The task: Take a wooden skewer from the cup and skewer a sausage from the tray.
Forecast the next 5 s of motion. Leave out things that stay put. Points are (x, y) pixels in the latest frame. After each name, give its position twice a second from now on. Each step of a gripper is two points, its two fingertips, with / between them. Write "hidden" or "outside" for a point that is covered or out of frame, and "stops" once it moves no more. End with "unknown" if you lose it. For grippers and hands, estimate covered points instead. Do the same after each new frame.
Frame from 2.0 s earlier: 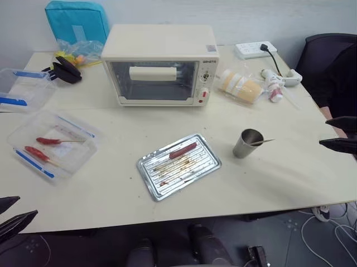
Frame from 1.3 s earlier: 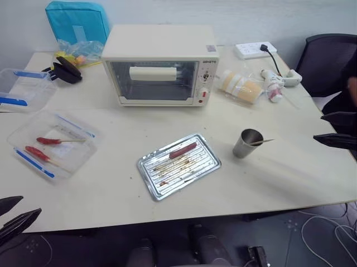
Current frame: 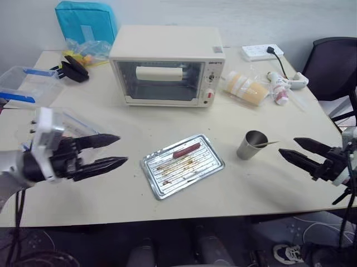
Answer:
wooden skewer: (261, 145) (259, 145) (260, 145) (255, 144) (259, 134) (253, 95) (214, 100) (210, 99) (212, 95) stops
left gripper: (120, 138)/(128, 159) (152, 126)/(157, 146) (153, 123)/(160, 143) (153, 119)/(160, 139) (161, 122)/(166, 143) (173, 111)/(180, 131) (187, 104)/(196, 125) (198, 96)/(208, 118) (202, 97)/(209, 106) (204, 97)/(208, 102) (205, 96)/(208, 101)
right gripper: (293, 139)/(278, 150) (282, 141)/(266, 146) (268, 137)/(264, 140) (269, 131)/(268, 135) (276, 117)/(275, 122) (277, 67)/(278, 75) (238, 71)/(240, 80) (235, 71)/(238, 80) (237, 68)/(239, 77) stops

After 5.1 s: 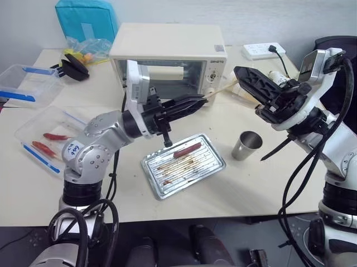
wooden skewer: (210, 95) (163, 117) (146, 162) (152, 155) (151, 153) (142, 151) (139, 152) (139, 153) (141, 154) (143, 153) (147, 154)
red sausage: (187, 151) (187, 151) (188, 151) (184, 151) (182, 150) (181, 151) (181, 152) (187, 150) (195, 148) (193, 148) (192, 146)
steel cup: (247, 146) (247, 146) (248, 147) (244, 145) (242, 144) (241, 144) (240, 143) (241, 143) stops
left gripper: (205, 96)/(208, 101) (153, 120)/(156, 123) (136, 165)/(138, 168) (140, 159)/(142, 163) (139, 156)/(141, 160) (137, 152)/(139, 156) (136, 152)/(138, 156) (134, 153)/(136, 157) (135, 154)/(136, 158) (136, 153)/(137, 158) (140, 154)/(141, 158)
right gripper: (235, 67)/(237, 77) (226, 96)/(222, 108) (191, 136)/(195, 157) (185, 143)/(189, 158) (185, 140)/(187, 155) (184, 143)/(186, 156) (183, 146)/(184, 154) (190, 145)/(191, 152) (199, 144)/(201, 151) (196, 144)/(198, 151) (194, 142)/(195, 150)

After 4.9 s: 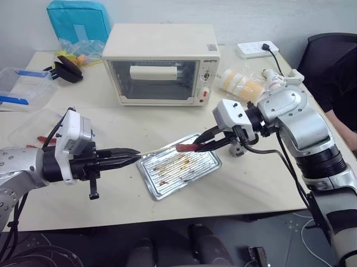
wooden skewer: (147, 153) (147, 154) (148, 155) (146, 151) (145, 150) (145, 150) (149, 150) (154, 146) (159, 142) (160, 139) (123, 142)
red sausage: (191, 147) (192, 146) (191, 146) (191, 146) (192, 145) (190, 145) (187, 145) (185, 141) (184, 136) (181, 133) (137, 134)
left gripper: (141, 152)/(142, 157) (141, 154)/(142, 158) (142, 154)/(143, 158) (139, 150)/(140, 154) (138, 149)/(139, 153) (138, 149)/(139, 154) (142, 147)/(143, 152) (147, 144)/(148, 148) (152, 140)/(154, 144) (155, 139)/(156, 142) (118, 141)/(121, 144)
right gripper: (193, 144)/(195, 151) (193, 143)/(195, 150) (192, 144)/(194, 150) (192, 144)/(194, 150) (194, 142)/(196, 149) (192, 142)/(193, 149) (189, 142)/(190, 149) (188, 137)/(189, 146) (186, 132)/(189, 144) (184, 129)/(187, 142) (184, 112)/(189, 133)

